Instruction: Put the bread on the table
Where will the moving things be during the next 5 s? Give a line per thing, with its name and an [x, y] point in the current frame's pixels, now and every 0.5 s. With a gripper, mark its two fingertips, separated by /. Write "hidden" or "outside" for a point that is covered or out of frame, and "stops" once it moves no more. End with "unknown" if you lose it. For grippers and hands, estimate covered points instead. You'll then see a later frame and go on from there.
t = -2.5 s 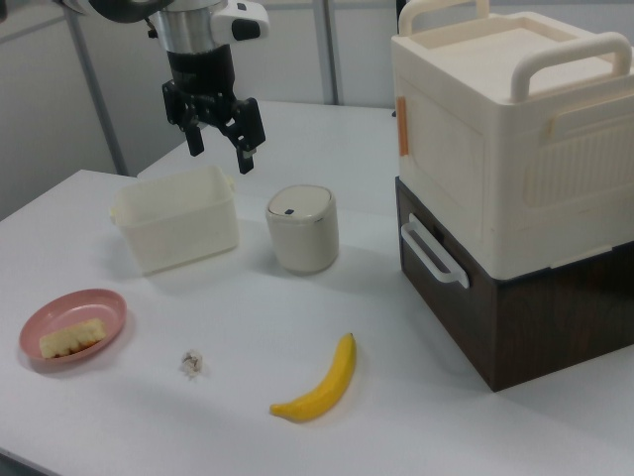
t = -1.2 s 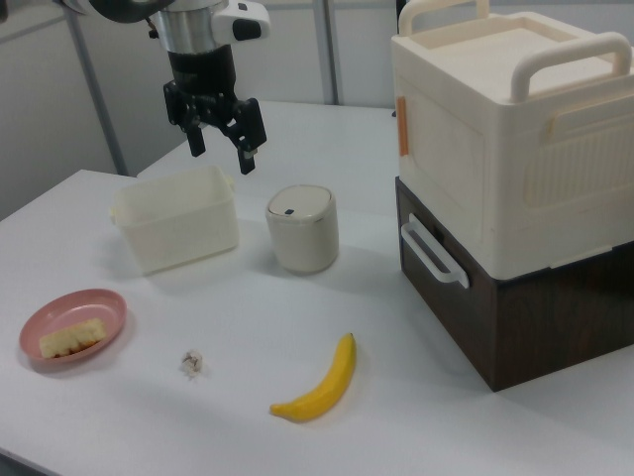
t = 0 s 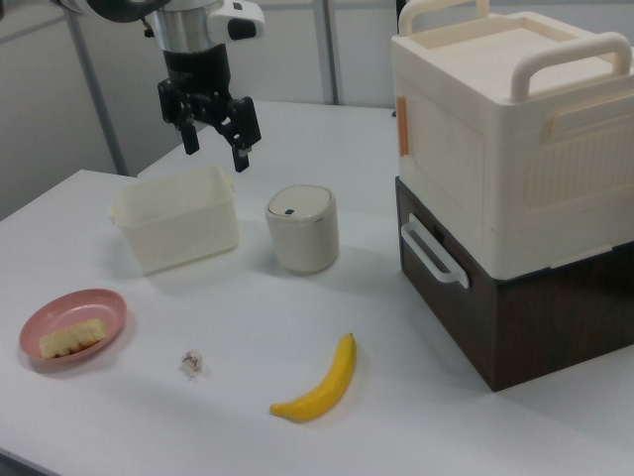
piece of bread: [72, 338] [72, 338] [72, 338] [72, 338] [72, 338] [72, 338] [72, 338] [73, 339] [77, 338] [87, 336] [118, 315]
gripper: [243, 169]/[197, 154] [237, 167]/[191, 153] [217, 166]/[171, 153] [175, 175]/[132, 164] [131, 199]/[90, 197] [101, 239]/[60, 243] [81, 293]/[40, 299] [88, 320]/[50, 329] [91, 332]/[66, 339] [81, 338]/[79, 338] [93, 309]/[91, 309]

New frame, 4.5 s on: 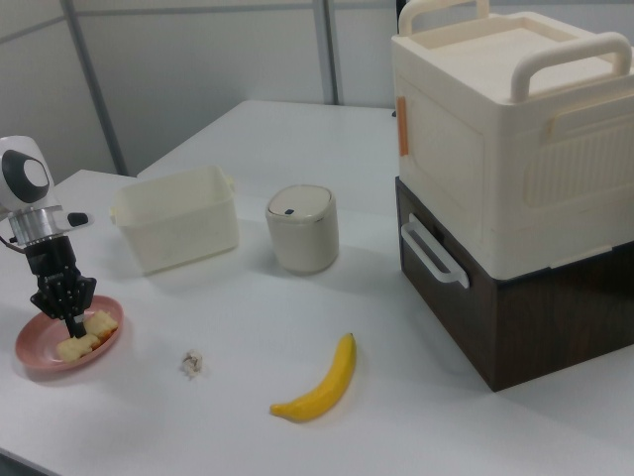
piece of bread: [87, 336] [120, 313] [154, 291] [190, 297] [219, 310] stops
gripper: [81, 337]/[79, 338] [95, 305]/[93, 306] [140, 286]/[139, 286] [176, 287]/[174, 287] [202, 288]/[177, 288] [230, 252]/[199, 248] [236, 192]/[207, 180] [234, 181]/[199, 169] [232, 163]/[195, 147] [228, 174]/[191, 157] [227, 171]/[190, 155]

